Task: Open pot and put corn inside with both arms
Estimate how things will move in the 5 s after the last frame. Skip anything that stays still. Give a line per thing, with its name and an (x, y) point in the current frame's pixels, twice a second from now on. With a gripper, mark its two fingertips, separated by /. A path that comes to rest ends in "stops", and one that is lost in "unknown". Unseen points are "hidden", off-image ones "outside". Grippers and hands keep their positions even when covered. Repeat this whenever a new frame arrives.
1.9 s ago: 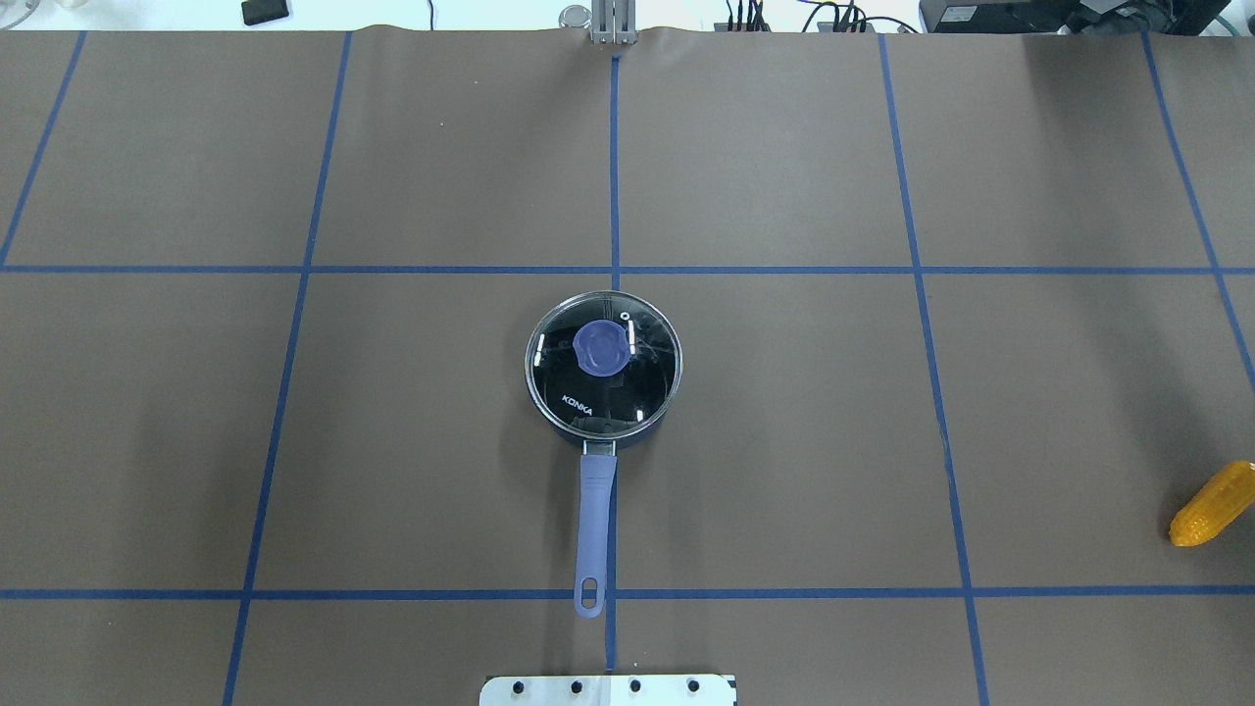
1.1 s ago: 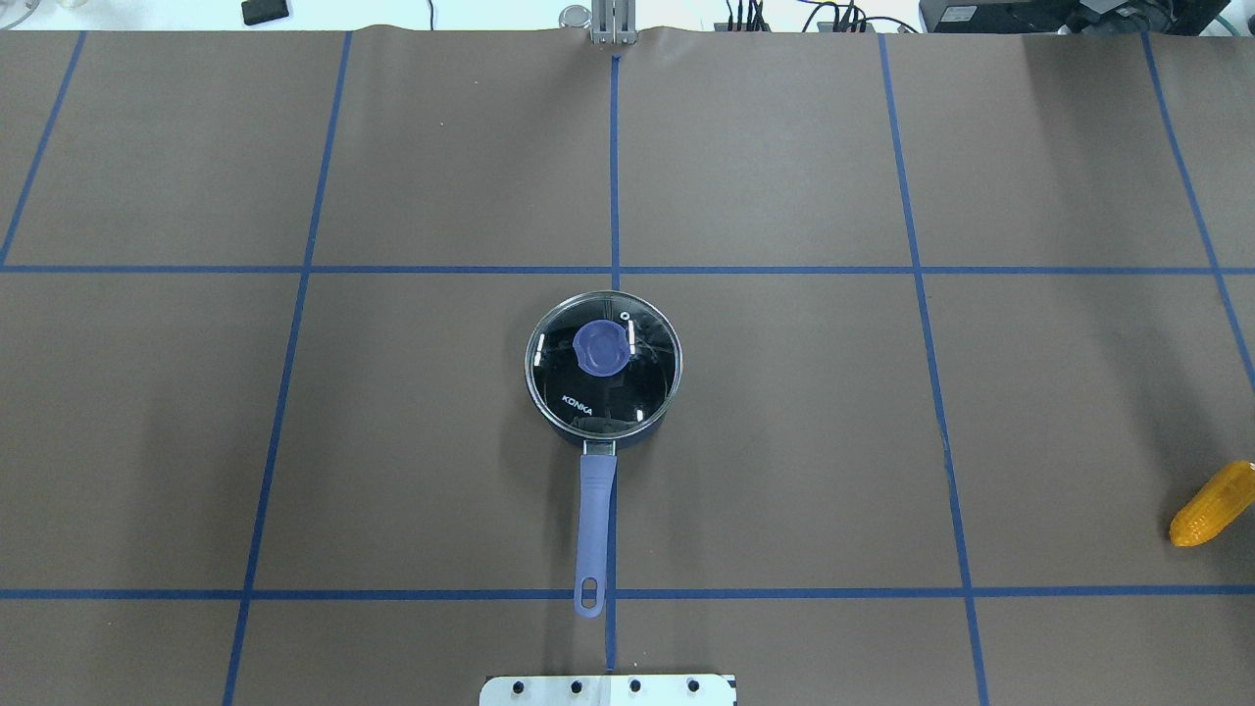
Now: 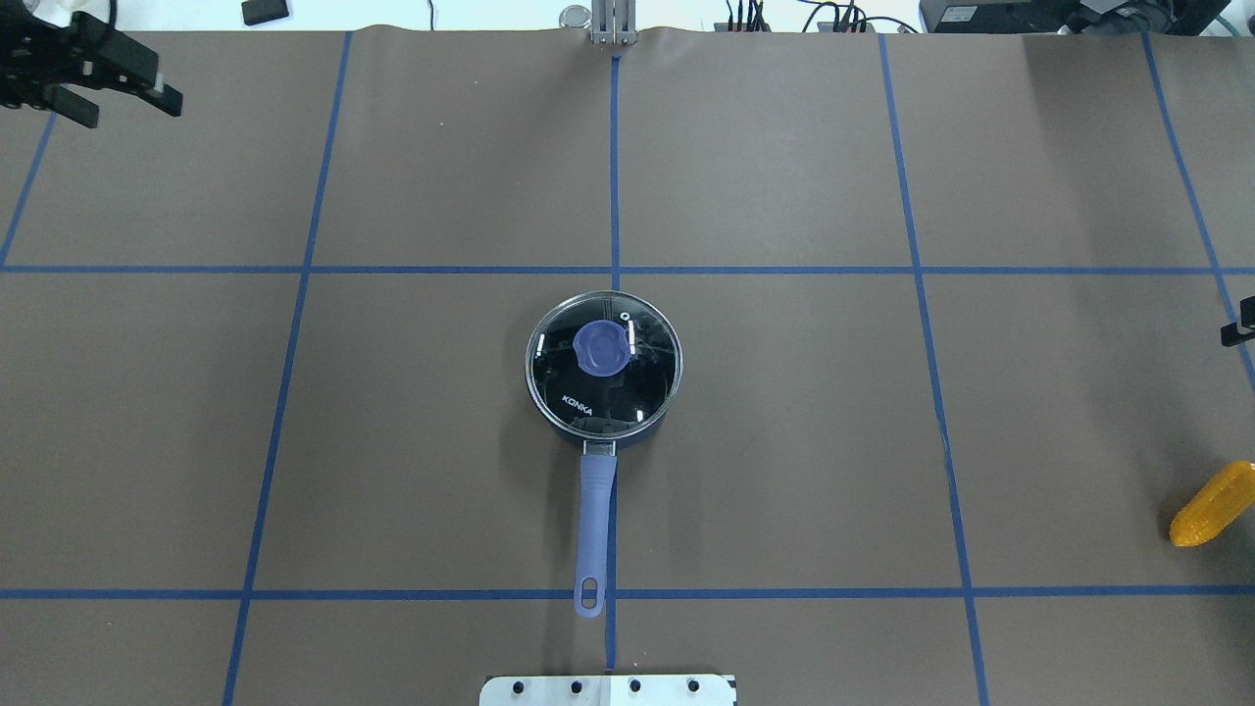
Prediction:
yellow corn cob: (1214, 504) (1214, 504) (1214, 504) (1214, 504) (1214, 504) (1214, 504) (1211, 505) (1206, 506) (1203, 505) (1198, 503) (1186, 497)
robot's left gripper: (96, 117)/(174, 108) (276, 163)/(365, 151) (401, 205)/(489, 193) (480, 229)/(567, 218) (526, 255)/(612, 248) stops
robot's right gripper: (1228, 337)/outside (1232, 376)/outside (1220, 402)/outside (1224, 434)/outside (1227, 456)/outside (1208, 457)/outside (1193, 453)/outside (1187, 451)/(1241, 470) (1178, 448)/(1232, 467) (1174, 445)/(1221, 461) (1166, 439)/(1200, 452)

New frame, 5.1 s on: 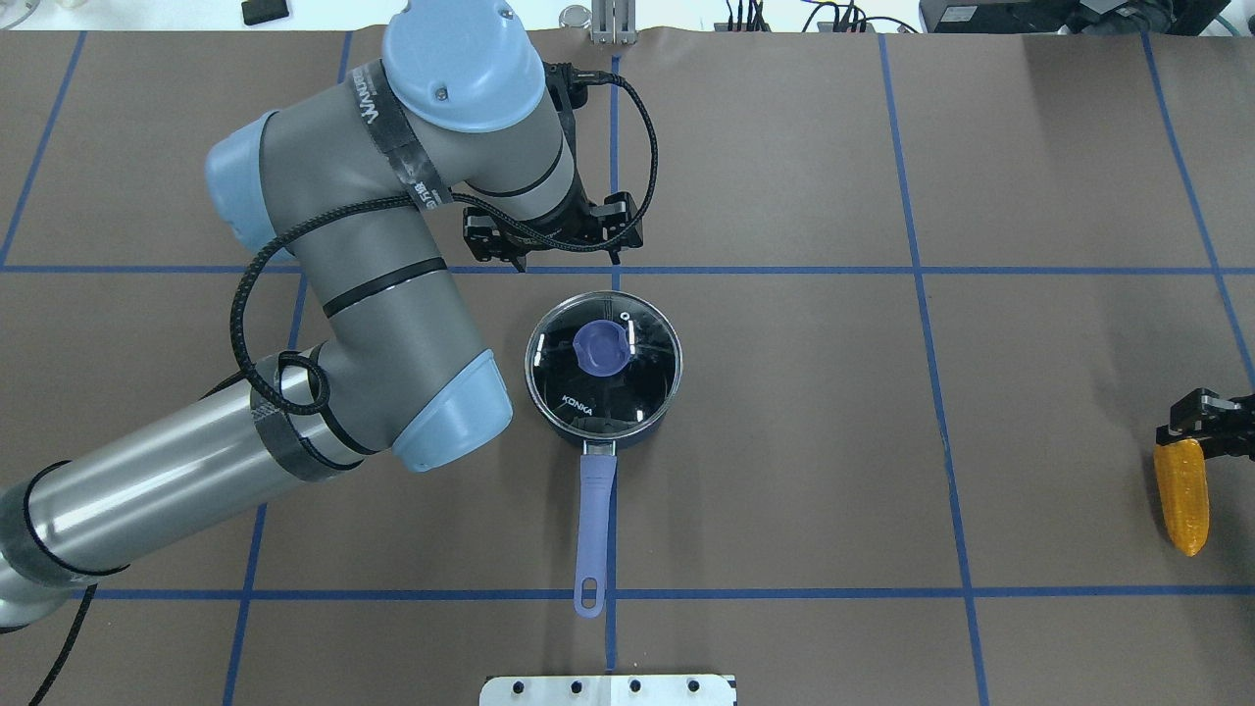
glass lid with blue knob: (604, 365) (604, 365) (604, 365) (604, 365) (604, 365) (604, 365) (571, 360) (534, 354) (488, 348) (400, 341) (285, 340)
yellow corn cob: (1182, 494) (1168, 485) (1162, 458) (1153, 419) (1149, 386) (1146, 371) (1124, 335) (1099, 296) (1066, 258) (987, 233) (852, 241)
robot's left gripper: (527, 260)/(613, 253) (527, 261)/(612, 255) (530, 271)/(615, 265) (541, 285)/(624, 280) (560, 324)/(640, 320) (563, 339)/(639, 337) (574, 343)/(625, 342) (568, 334)/(621, 334) (455, 317)/(507, 324) (341, 311)/(390, 322) (232, 306)/(278, 321)
robot's right gripper: (1162, 436)/(1195, 449) (1154, 427)/(1186, 441) (1152, 397)/(1182, 412) (1147, 362)/(1174, 378) (1143, 327)/(1170, 344) (1141, 312)/(1169, 330) (1140, 309)/(1167, 326) (1123, 268)/(1151, 286) (1065, 192)/(1095, 214) (955, 167)/(985, 192) (835, 181)/(865, 207)

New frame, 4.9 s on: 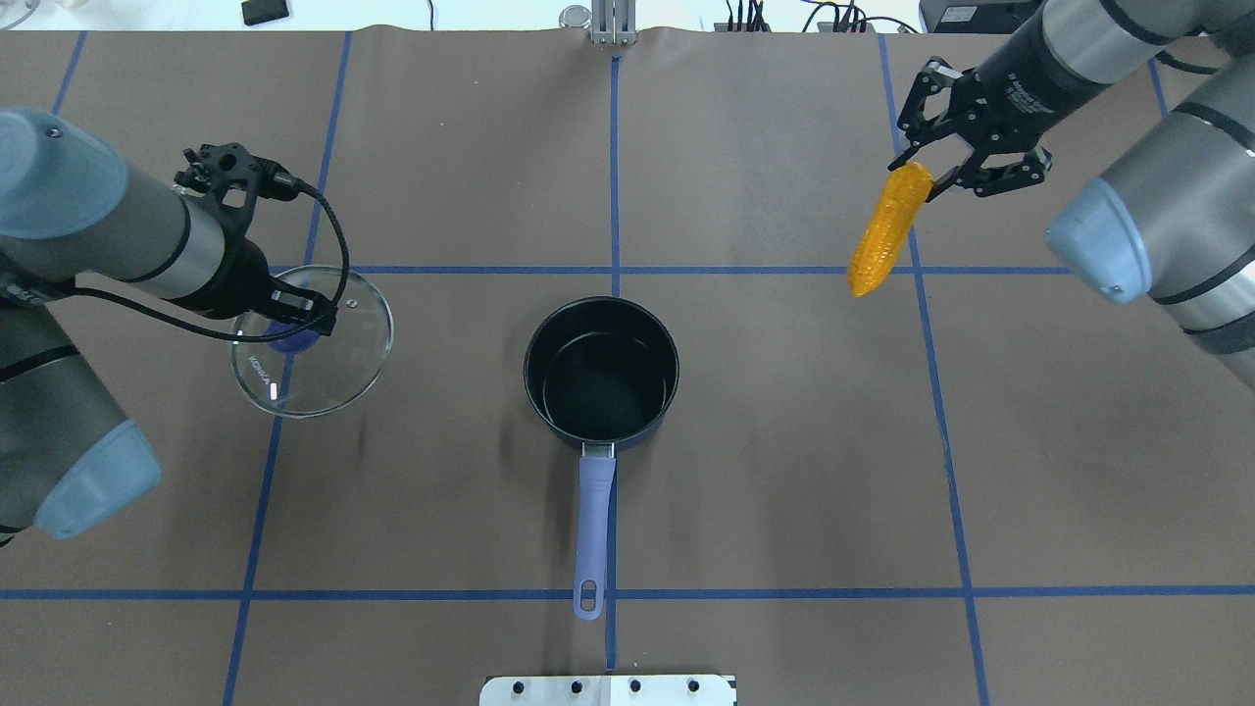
glass lid with blue knob: (312, 341) (212, 336) (174, 345) (141, 364) (129, 371) (116, 381) (112, 386) (119, 384) (128, 380) stops
yellow corn cob: (888, 229) (754, 273) (696, 287) (661, 326) (638, 362) (625, 381) (608, 386) (584, 379) stops
robot's left gripper: (258, 308)/(305, 323) (180, 305)/(222, 321) (131, 322)/(170, 337) (105, 338)/(144, 353) (95, 345)/(133, 360) (82, 353)/(121, 368) (78, 357)/(117, 372) (86, 357)/(125, 371) (98, 351)/(137, 365) stops
robot's right gripper: (867, 173)/(896, 199) (763, 210)/(792, 236) (698, 229)/(726, 255) (672, 266)/(700, 291) (646, 311)/(673, 334) (636, 326)/(664, 350) (616, 302)/(675, 349) (625, 259)/(689, 310) (628, 245)/(693, 297) stops

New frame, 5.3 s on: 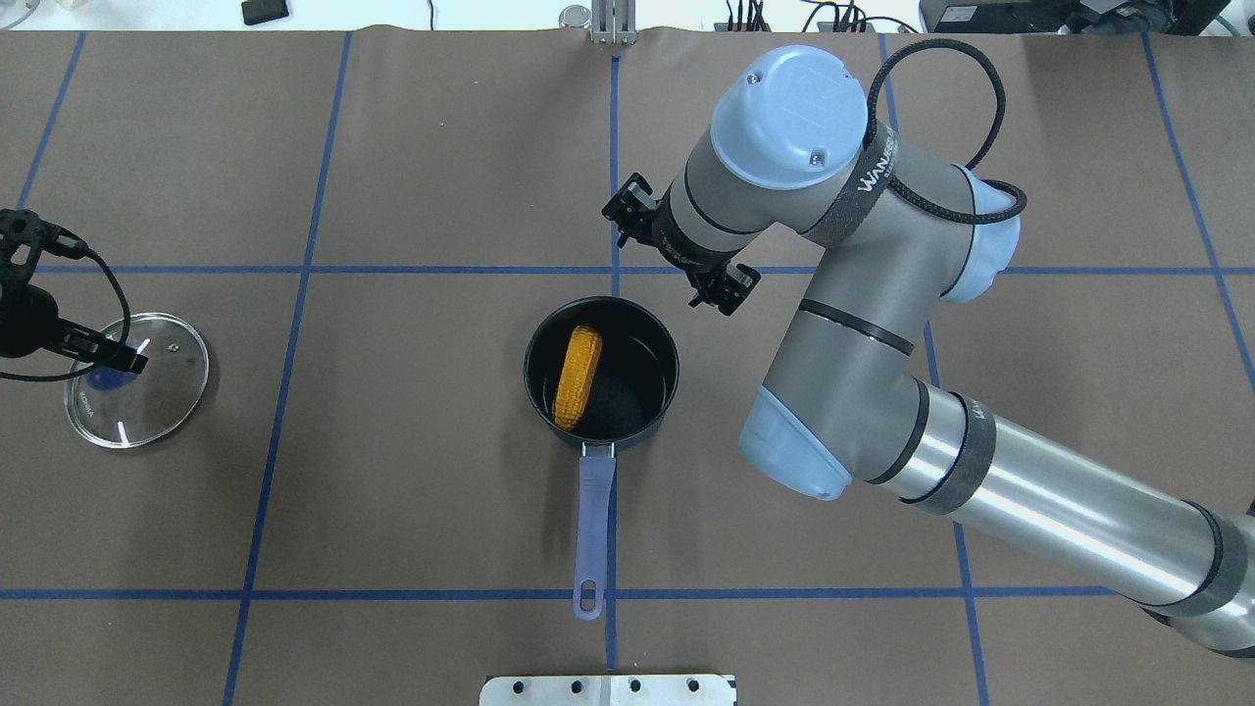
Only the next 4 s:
robot's left gripper: (98, 349)/(141, 365) (95, 341)/(148, 361) (54, 313)/(108, 335) outside outside outside outside outside outside
robot's right gripper: (630, 241)/(696, 294) (662, 201)/(727, 256) (814, 148)/(883, 187) (946, 130)/(1018, 153) (1098, 143)/(1172, 155) (1244, 170)/outside outside outside outside

